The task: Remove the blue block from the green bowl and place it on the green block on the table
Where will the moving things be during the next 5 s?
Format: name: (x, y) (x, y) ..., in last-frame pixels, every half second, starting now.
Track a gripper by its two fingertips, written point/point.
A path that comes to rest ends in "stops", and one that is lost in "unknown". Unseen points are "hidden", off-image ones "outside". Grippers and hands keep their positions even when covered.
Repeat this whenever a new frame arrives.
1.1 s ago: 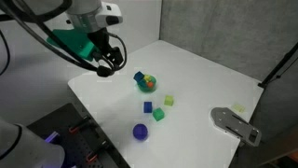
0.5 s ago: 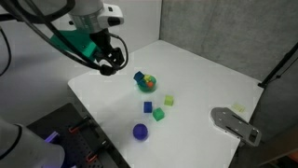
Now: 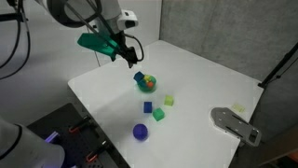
gripper: (130, 68)/(114, 61) (140, 66)/(127, 60) (142, 68)/(130, 61) (144, 73)/(133, 67) (145, 76)/(135, 70) (144, 77)/(135, 71) (144, 78)/(134, 72) (143, 76)/(134, 71) (143, 78)/(134, 72) (141, 76)/(135, 73) (143, 70)/(137, 67)

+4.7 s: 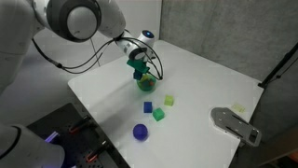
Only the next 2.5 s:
dark blue block: (138, 75) (143, 69) (153, 80) (157, 90) (156, 97) (156, 105)
gripper: (141, 74)/(136, 71) (146, 68)/(140, 65) (158, 78)/(151, 74) (162, 95)/(154, 89) (162, 97)/(150, 89) (158, 87)/(144, 80)

